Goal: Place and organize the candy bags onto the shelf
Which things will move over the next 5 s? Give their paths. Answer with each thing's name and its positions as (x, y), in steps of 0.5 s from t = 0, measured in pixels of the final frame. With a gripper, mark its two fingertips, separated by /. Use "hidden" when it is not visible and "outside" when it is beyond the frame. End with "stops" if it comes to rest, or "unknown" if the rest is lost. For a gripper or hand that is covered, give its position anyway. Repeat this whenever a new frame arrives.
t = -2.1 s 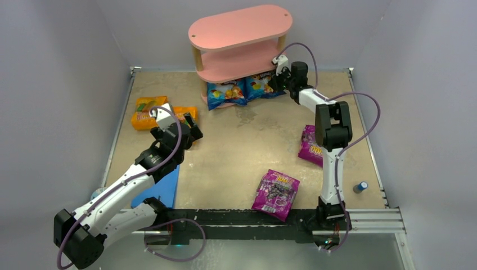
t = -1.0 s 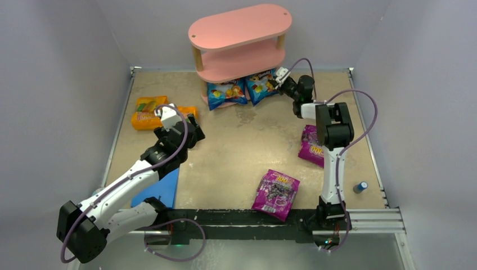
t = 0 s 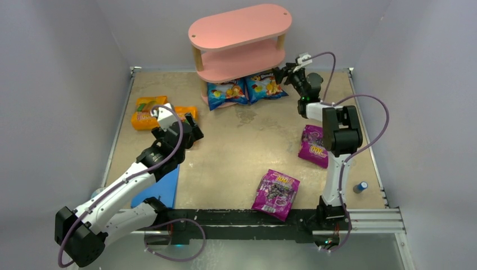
robot's right gripper: (273, 69)/(286, 63) (274, 72)/(282, 74) (272, 74)/(276, 74) (268, 72)/(269, 71) (265, 70)/(273, 70) (274, 69)/(286, 70) (275, 88)/(286, 93) (261, 88)/(268, 90) (258, 83)/(265, 85) (261, 92)/(274, 95) (288, 88)/(307, 93)

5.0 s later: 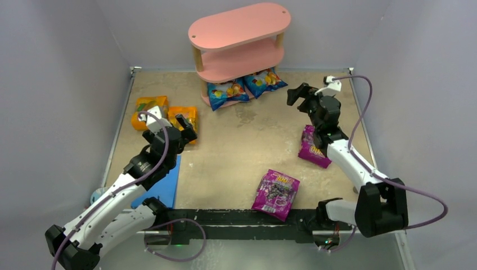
purple candy bag: (276, 195) (276, 195) (276, 195) (275, 186) (271, 164) (263, 139) (254, 135) (251, 132) (250, 126) (255, 114) (258, 107)
robot's left gripper: (169, 135)/(190, 125) (173, 133)/(195, 123) (178, 132)/(200, 124) (184, 133)/(206, 126) (203, 136)/(223, 136) (227, 142)/(242, 147) (238, 136)/(251, 142) (247, 137)/(249, 137) (244, 127)/(245, 128) (250, 117)/(251, 117) (255, 114)/(256, 115)
robot's right gripper: (289, 90)/(308, 95) (292, 129)/(311, 136) (284, 173)/(303, 179) (282, 179)/(286, 180) (278, 141)/(278, 141) (270, 122)/(271, 122) (261, 124)/(261, 124) (259, 118)/(263, 116) (264, 128)/(275, 122) (266, 136)/(272, 132) (266, 123)/(270, 121)

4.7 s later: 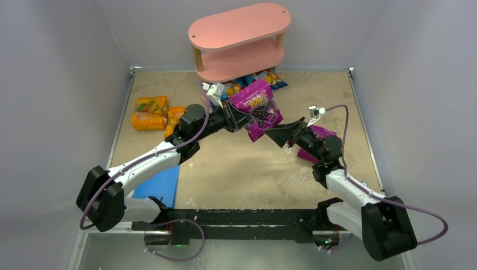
purple candy bag: (256, 110) (259, 105) (263, 105) (260, 96) (247, 72) (227, 64) (220, 63) stops
robot's left gripper: (253, 116)/(254, 117) (256, 113)/(257, 114) (250, 109)/(258, 110) (207, 113)/(224, 110) (185, 134)/(204, 129) (181, 140)/(201, 134) (181, 141)/(201, 135) (184, 142)/(203, 136) stops
robot's right gripper: (265, 130)/(271, 126) (268, 118)/(269, 117) (271, 111)/(271, 111) (266, 97)/(266, 97) (250, 73)/(250, 73) (223, 66)/(223, 66) (217, 67)/(220, 69) (222, 68)/(235, 72) (235, 67)/(250, 64) (220, 62)/(235, 55) (216, 59)/(233, 52)

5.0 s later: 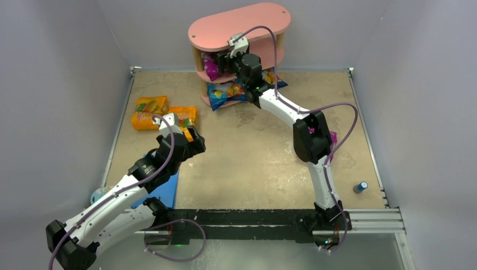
robot's left gripper: (183, 144)/(203, 138) (183, 146)/(203, 140) (181, 147)/(200, 141) (181, 148)/(200, 142) (182, 146)/(201, 140) (184, 145)/(203, 139) (184, 144)/(203, 139) (187, 143)/(206, 138) (194, 141)/(213, 137) (198, 140)/(217, 138) (198, 140)/(217, 138)
robot's right gripper: (216, 59)/(233, 52) (214, 61)/(227, 55) (211, 63)/(226, 58) (210, 66)/(228, 59) (218, 71)/(238, 63) (221, 93)/(239, 84) (231, 74)/(249, 67) (240, 85)/(259, 79) (290, 115)/(311, 121) (303, 140)/(323, 148) (313, 140)/(319, 142)

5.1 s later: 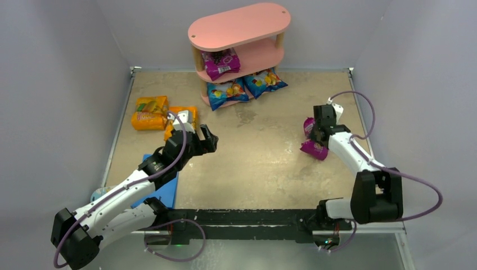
purple candy bag: (316, 139) (293, 110) (276, 99) (270, 100) (264, 105) (254, 119) (250, 136) (253, 143) (256, 149) (257, 153) (253, 139)
robot's left gripper: (198, 140)/(217, 138) (221, 135)/(238, 138) (251, 127)/(270, 139) (254, 111)/(275, 122) (263, 120)/(266, 121) (244, 133)/(247, 134) (249, 158)/(250, 160) (249, 171)/(249, 173) (248, 170)/(247, 173) (251, 170)/(250, 173) (228, 135)/(240, 148)
robot's right gripper: (315, 137)/(318, 138) (295, 107)/(297, 108) (277, 102)/(278, 103) (271, 105)/(272, 106) (267, 108)/(270, 113) (261, 124)/(274, 112) (256, 147)/(259, 128) (265, 161)/(262, 141) (266, 163)/(260, 144) (261, 164)/(256, 152) (256, 146)/(255, 141)

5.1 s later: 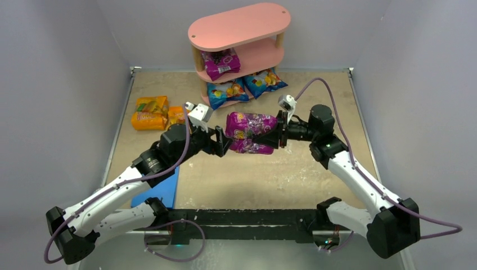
purple candy bag: (251, 134) (270, 113) (270, 82) (267, 63) (263, 54) (261, 53) (259, 53) (258, 53) stops
robot's left gripper: (216, 130)/(232, 137) (180, 127)/(202, 121) (171, 134)/(194, 125) (171, 137)/(194, 128) (176, 137)/(199, 129) (179, 136)/(202, 129) (181, 137)/(204, 129) (185, 138)/(208, 132) stops
robot's right gripper: (254, 140)/(255, 137) (271, 118)/(273, 118) (273, 79)/(275, 81) (269, 67)/(270, 70) (261, 49)/(263, 57) (263, 50)/(269, 61) (271, 53)/(285, 54) (271, 47)/(286, 41) (263, 48)/(276, 42) (260, 57)/(272, 51) (262, 55)/(275, 54)

